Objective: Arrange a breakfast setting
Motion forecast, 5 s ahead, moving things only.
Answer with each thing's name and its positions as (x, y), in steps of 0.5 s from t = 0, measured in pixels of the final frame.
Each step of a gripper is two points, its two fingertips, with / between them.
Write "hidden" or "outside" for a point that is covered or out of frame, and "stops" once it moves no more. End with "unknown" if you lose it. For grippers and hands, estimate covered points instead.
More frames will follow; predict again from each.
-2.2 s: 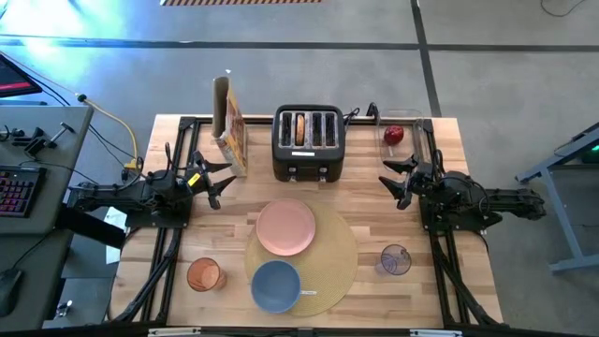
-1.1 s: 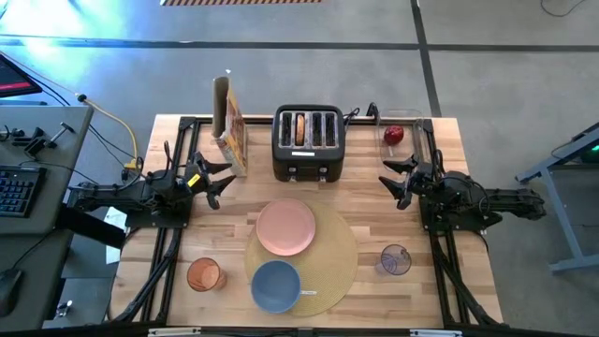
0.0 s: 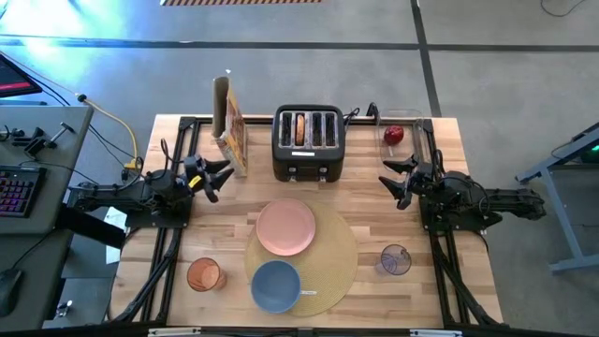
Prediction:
robot's left gripper: (231, 163)/(234, 170) (229, 162)/(231, 170) (225, 163)/(228, 167) (229, 178)/(235, 181) (231, 183)/(238, 185) (229, 184)/(238, 185) (229, 181)/(239, 183) (227, 176)/(243, 178) (227, 171)/(247, 172) (229, 163)/(250, 165) (228, 159)/(248, 159)

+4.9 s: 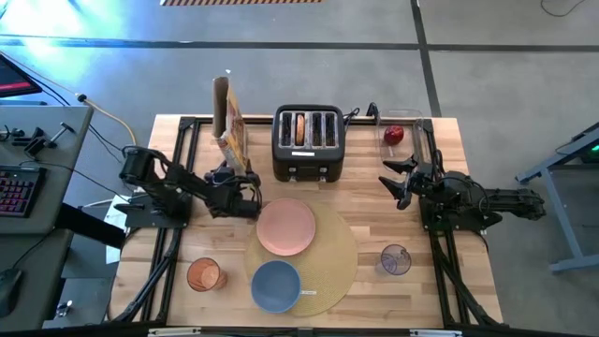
cereal box: (229, 127) (230, 127) (231, 127) (230, 125) (228, 122) (232, 122) (237, 123) (236, 122) (246, 132) (252, 143) (260, 167)
robot's left gripper: (228, 159)/(249, 159) (227, 156)/(247, 155) (230, 156)/(243, 155) (236, 156)/(239, 156) (233, 154)/(235, 154) (229, 151)/(229, 151) (228, 153)/(228, 153) (220, 150)/(220, 150) (227, 154)/(227, 154) (226, 159)/(226, 159) (224, 173)/(224, 173)

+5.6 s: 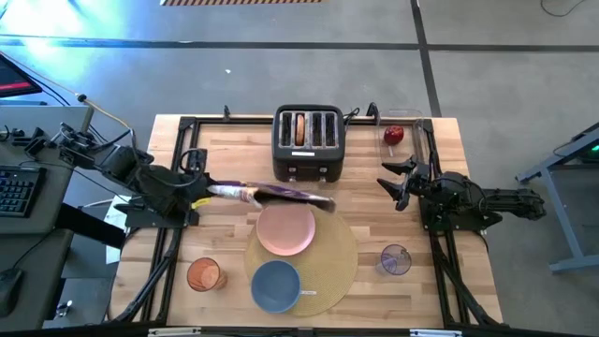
cereal box: (271, 195) (269, 218) (264, 236) (259, 245) (254, 244) (252, 244) (249, 244) (246, 242) stops
robot's left gripper: (231, 189)/(231, 189) (236, 202)/(236, 202) (237, 206)/(237, 206) (235, 217)/(235, 217) (231, 215)/(231, 215) (235, 217)/(235, 217) (231, 219)/(231, 219) stops

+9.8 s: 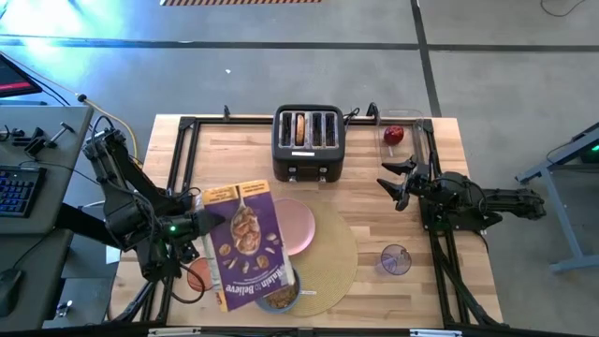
cereal box: (245, 245) (246, 250) (250, 253) (258, 242) (264, 215) (257, 180) (249, 153) (239, 141) (230, 134) (222, 125) (219, 123)
robot's left gripper: (225, 219)/(225, 220) (224, 223)/(224, 223) (223, 226)/(223, 226) (225, 225)/(225, 225) (227, 214)/(227, 214) (230, 192)/(230, 192) (232, 177)/(232, 177) (228, 168)/(228, 168) (225, 164)/(225, 164) (222, 156)/(222, 156) (220, 154)/(220, 154)

